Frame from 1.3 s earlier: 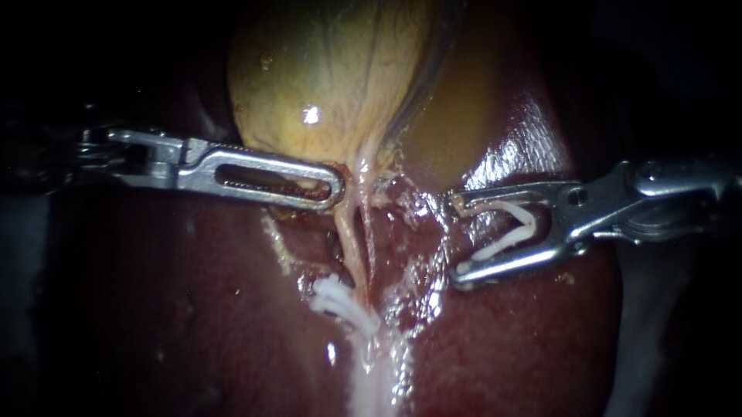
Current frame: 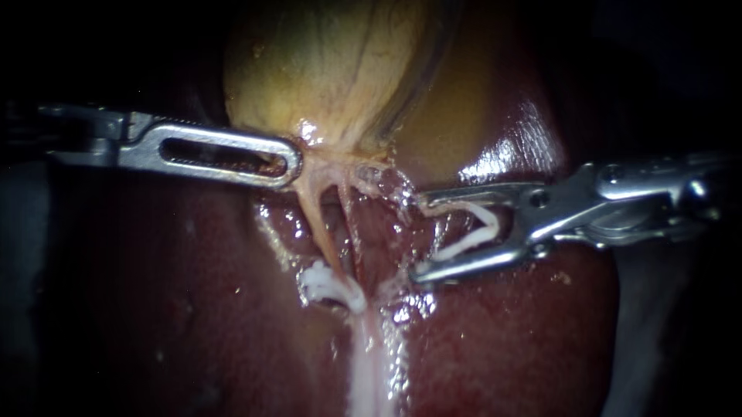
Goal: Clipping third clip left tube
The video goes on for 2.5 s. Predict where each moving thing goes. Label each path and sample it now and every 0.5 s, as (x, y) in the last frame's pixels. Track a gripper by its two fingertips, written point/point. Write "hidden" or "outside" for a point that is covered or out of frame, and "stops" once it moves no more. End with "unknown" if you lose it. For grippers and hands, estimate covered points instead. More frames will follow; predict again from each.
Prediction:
white surgical clip: (466, 232) (388, 232) (344, 239) (304, 244) (298, 232) (292, 220)
right gripper: (415, 199)/(410, 276) (348, 198)/(339, 273) (306, 209)/(294, 279) (267, 220)/(252, 280) (262, 210)/(246, 257) (246, 212)/(242, 229)

